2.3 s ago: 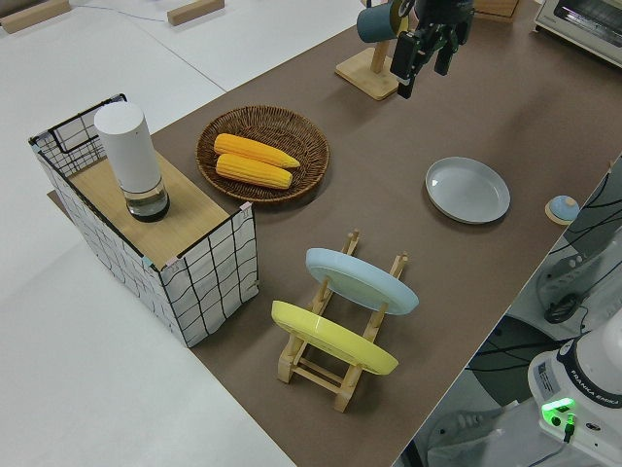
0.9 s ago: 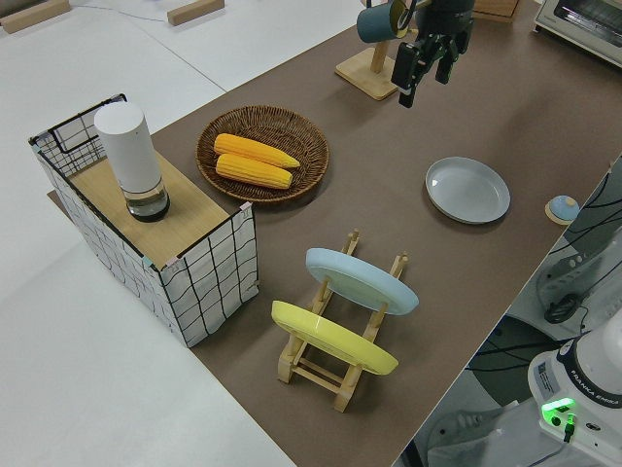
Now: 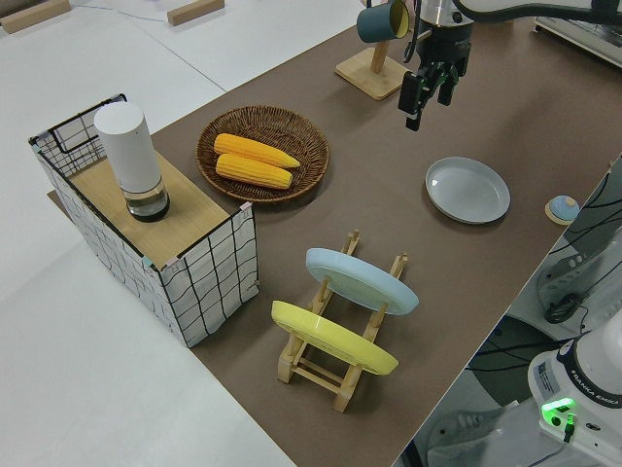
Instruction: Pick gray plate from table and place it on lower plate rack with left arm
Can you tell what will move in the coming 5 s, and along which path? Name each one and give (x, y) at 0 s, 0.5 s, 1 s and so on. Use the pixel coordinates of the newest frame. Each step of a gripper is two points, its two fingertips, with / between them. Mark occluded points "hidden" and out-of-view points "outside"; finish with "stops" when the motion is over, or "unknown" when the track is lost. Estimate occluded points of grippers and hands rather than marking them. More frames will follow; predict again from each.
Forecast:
gray plate: (467, 190) (467, 190) (467, 190) (467, 190) (467, 190) (468, 190) (468, 189) (468, 187) (466, 184) (464, 180) (465, 162)
gripper: (412, 128)/(443, 103) (421, 156)/(450, 130) (430, 184)/(458, 157) (433, 199)/(461, 173) (432, 204)/(459, 179) (429, 207)/(452, 185) (432, 206)/(446, 191) (434, 205)/(442, 196) (435, 203)/(441, 196) (437, 199)/(441, 194) (443, 177)/(446, 172)

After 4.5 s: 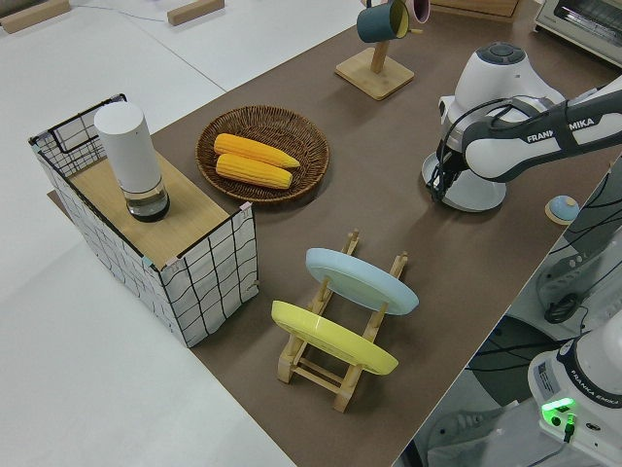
gray plate: (464, 181) (465, 163) (467, 141) (465, 136) (456, 154) (446, 167) (432, 183) (412, 211) (401, 221) (391, 229) (382, 236)
gripper: (436, 200)/(440, 196) (443, 179)/(446, 174) (445, 155)/(448, 150) (444, 145)/(447, 140) (438, 150)/(441, 146) (433, 153)/(436, 149) (426, 162)/(428, 158) (411, 190)/(413, 187) (402, 201)/(404, 197) (393, 212)/(395, 208) (385, 220)/(387, 215)

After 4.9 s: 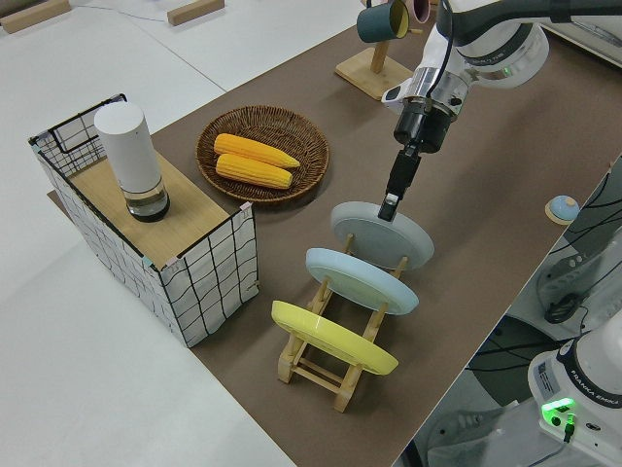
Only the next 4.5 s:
gripper: (385, 220)/(387, 216) (384, 219)/(389, 211) (384, 218)/(392, 206) (387, 197)/(395, 183) (389, 175)/(398, 161) (400, 141)/(411, 126) (404, 112)/(423, 93) (406, 84)/(434, 61) (399, 88)/(425, 63) (399, 89)/(426, 64)

